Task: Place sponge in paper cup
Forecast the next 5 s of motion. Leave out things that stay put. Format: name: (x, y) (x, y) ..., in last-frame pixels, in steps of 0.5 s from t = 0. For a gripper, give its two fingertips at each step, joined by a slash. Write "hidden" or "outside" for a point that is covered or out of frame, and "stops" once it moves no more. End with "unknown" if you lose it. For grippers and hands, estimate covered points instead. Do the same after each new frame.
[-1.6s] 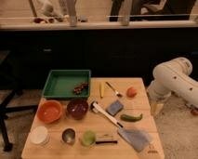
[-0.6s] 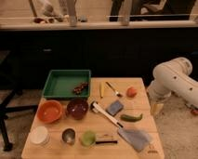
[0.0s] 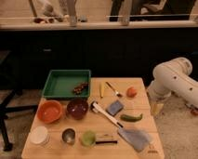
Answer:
robot's right gripper: (153, 115)/(147, 93) (153, 115)/(147, 93) (153, 115)/(147, 93) (149, 111)/(141, 91) (140, 111)/(128, 93) (135, 114)/(121, 96) (135, 114)/(121, 96) (130, 114)/(116, 97) (126, 112)/(113, 97) (123, 111)/(110, 97) (122, 111)/(109, 98)

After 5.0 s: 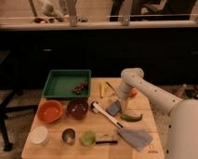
blue sponge: (114, 108) (114, 108) (114, 108) (113, 108) (111, 108) (110, 107) (106, 109) (101, 114) (95, 117) (91, 118) (88, 118)
robot's right gripper: (122, 111)/(109, 98) (122, 111)/(110, 98) (122, 111)/(111, 100) (118, 107)/(115, 104) (117, 105)/(116, 104) (116, 103)/(115, 102) (110, 105)/(109, 104) (105, 109)/(104, 108) (99, 112)/(98, 111) (97, 113)/(96, 112) (96, 113)/(95, 112)

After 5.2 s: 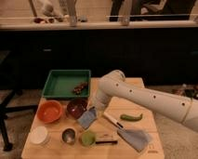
blue sponge: (87, 118) (77, 118) (66, 123) (60, 126) (59, 127) (52, 130) (44, 133) (35, 136) (32, 136) stops
robot's right gripper: (92, 113)/(91, 112) (82, 113)/(81, 111) (73, 117)/(72, 116) (65, 121)/(64, 120) (64, 121)/(64, 120) (59, 123)/(58, 122) (49, 126)/(48, 125) (41, 129)/(40, 128) (38, 129)/(37, 128) (38, 129)/(37, 128) (41, 132)/(33, 126)

